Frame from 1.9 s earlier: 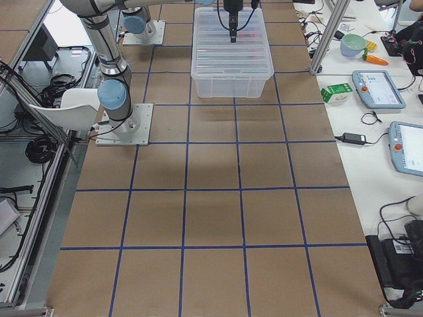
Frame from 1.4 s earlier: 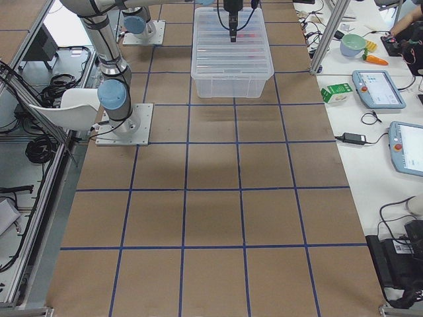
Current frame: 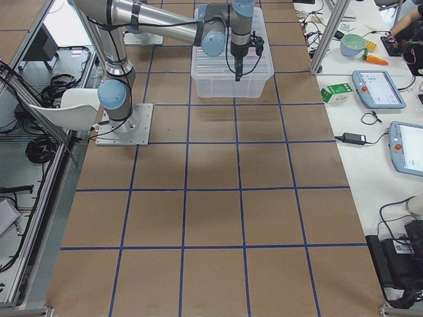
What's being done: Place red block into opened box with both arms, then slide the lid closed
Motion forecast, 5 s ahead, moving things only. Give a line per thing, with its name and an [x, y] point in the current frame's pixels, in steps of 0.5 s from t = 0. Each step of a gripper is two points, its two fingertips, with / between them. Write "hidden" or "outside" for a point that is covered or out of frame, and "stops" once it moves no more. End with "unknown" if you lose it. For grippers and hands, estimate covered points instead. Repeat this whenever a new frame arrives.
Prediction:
clear plastic box lid: [232, 42] [232, 44] [232, 47] [233, 50] [233, 56] [233, 61] [232, 67] [232, 72] stops
robot's left gripper: outside outside outside outside outside [230, 3]/[230, 10] [230, 12]/[231, 18] [228, 17]/[230, 23] [226, 19]/[227, 24] [228, 16]/[229, 18] outside
robot's right gripper: [237, 66]/[237, 79] [237, 75]/[238, 88] [238, 80]/[240, 93] [239, 86]/[242, 100] [239, 93]/[243, 107] [240, 99]/[244, 113] [239, 107]/[244, 122] [238, 114]/[243, 129] [238, 112]/[243, 127] [238, 90]/[243, 107] [228, 69]/[232, 86]

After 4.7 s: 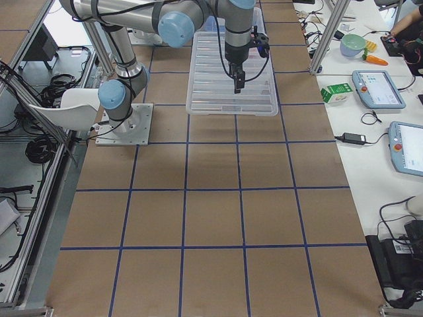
robot's left gripper: [231, 6]/[232, 8] outside outside [227, 15]/[228, 17] [224, 27]/[224, 30] [222, 34]/[223, 37] [222, 38]/[223, 41] [222, 41]/[222, 44] [223, 38]/[223, 44] [227, 27]/[228, 34] outside/[232, 6]
robot's right gripper: [233, 76]/[238, 93] [229, 62]/[232, 78] [237, 41]/[238, 55] [240, 40]/[240, 52] [240, 38]/[240, 51] [238, 37]/[239, 50] [238, 37]/[239, 50] [238, 38]/[238, 51] [238, 38]/[239, 51] [241, 42]/[241, 56] [241, 51]/[244, 65]

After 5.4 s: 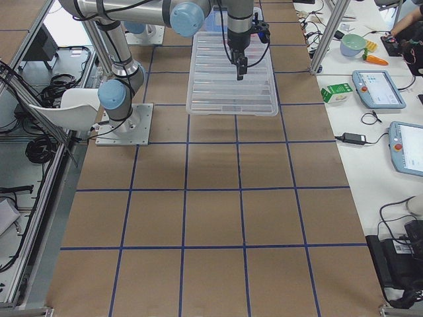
clear plastic box lid: [232, 72] [232, 72] [232, 72] [233, 68] [233, 65] [233, 59] [233, 51] [232, 43] stops
robot's right gripper: [234, 67]/[240, 82] [228, 90]/[234, 108] [229, 114]/[234, 132] [227, 120]/[231, 138] [231, 112]/[232, 128] [232, 98]/[233, 114] [233, 87]/[233, 102] [234, 79]/[234, 93] [237, 76]/[237, 91] [241, 60]/[241, 75] [234, 39]/[233, 53]

